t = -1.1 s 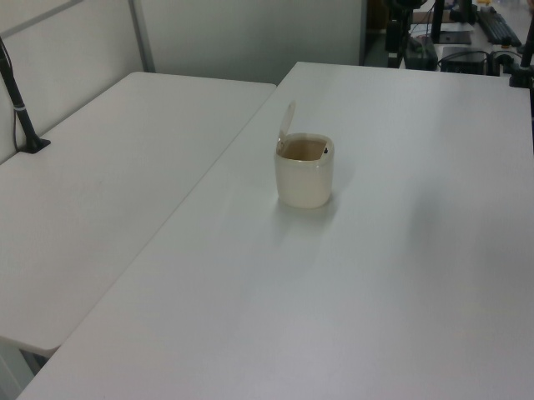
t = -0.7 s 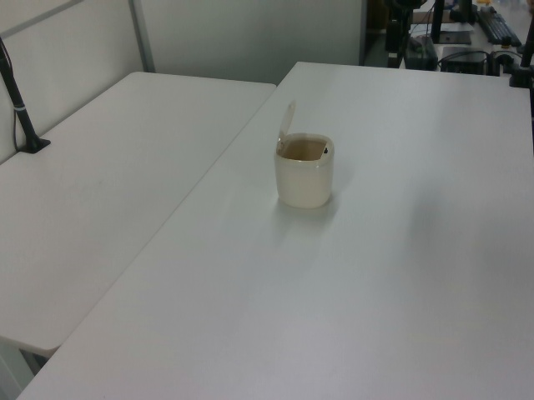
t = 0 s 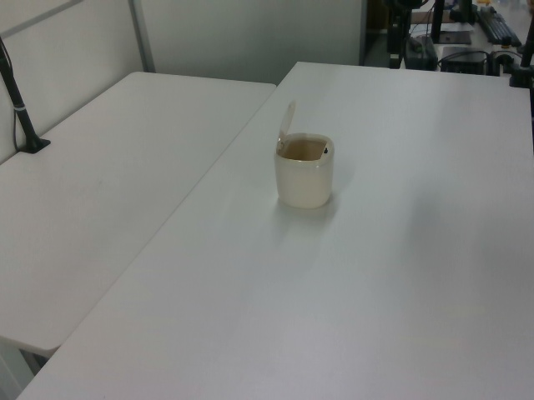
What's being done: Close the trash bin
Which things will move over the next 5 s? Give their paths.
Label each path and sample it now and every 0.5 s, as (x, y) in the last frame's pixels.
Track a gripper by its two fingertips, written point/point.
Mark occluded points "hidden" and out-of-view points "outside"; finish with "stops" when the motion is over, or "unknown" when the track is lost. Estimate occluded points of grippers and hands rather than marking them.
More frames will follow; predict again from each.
cream trash bin lid: (286, 126) (286, 126) (286, 126) (286, 126) (286, 126) (286, 126) (286, 126) (286, 126) (297, 135) (301, 143) (303, 146)
gripper: (400, 55)/(395, 68) (397, 64)/(397, 66) (371, 64)/(370, 65) (328, 67)/(327, 69) (290, 84)/(290, 84) (282, 96)/(281, 96) (279, 102)/(279, 102) (277, 106)/(276, 106) (302, 123)/(302, 124) (315, 137)/(315, 137) (316, 145)/(316, 145)

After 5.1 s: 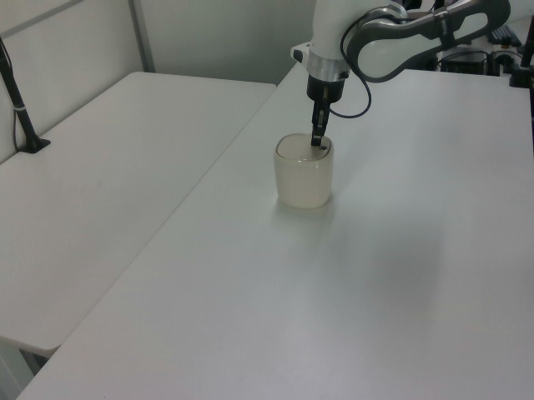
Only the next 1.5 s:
gripper: (316, 144)/(316, 144) (336, 119)/(336, 119) (378, 70)/(378, 74) (389, 53)/(384, 70)

